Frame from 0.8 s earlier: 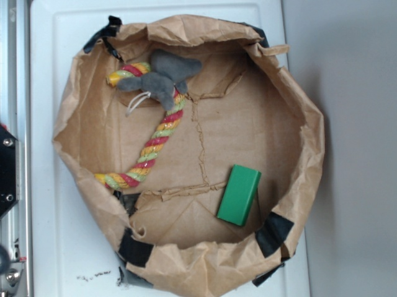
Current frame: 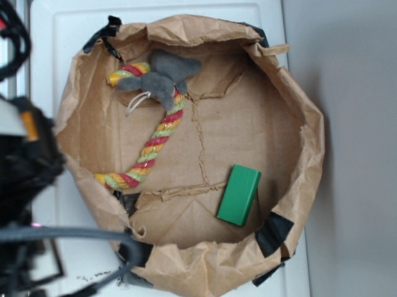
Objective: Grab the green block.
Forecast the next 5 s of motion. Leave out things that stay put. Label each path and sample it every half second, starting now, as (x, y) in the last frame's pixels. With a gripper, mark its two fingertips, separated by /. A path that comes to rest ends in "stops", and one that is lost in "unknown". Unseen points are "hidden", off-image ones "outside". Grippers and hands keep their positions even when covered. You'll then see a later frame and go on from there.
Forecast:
green block: (239, 195) (239, 195) (239, 195) (239, 195) (239, 195) (239, 195) hidden hidden hidden hidden (191, 184)
robot's right gripper: (30, 163)/(51, 258) (130, 157)/(177, 223) (132, 157)/(180, 222) (161, 155)/(201, 206) (164, 173)/(203, 216) (178, 206)/(220, 245) (199, 216)/(243, 253) (218, 213)/(266, 245) (222, 209)/(261, 236) (206, 212)/(239, 239) (182, 168)/(215, 203)

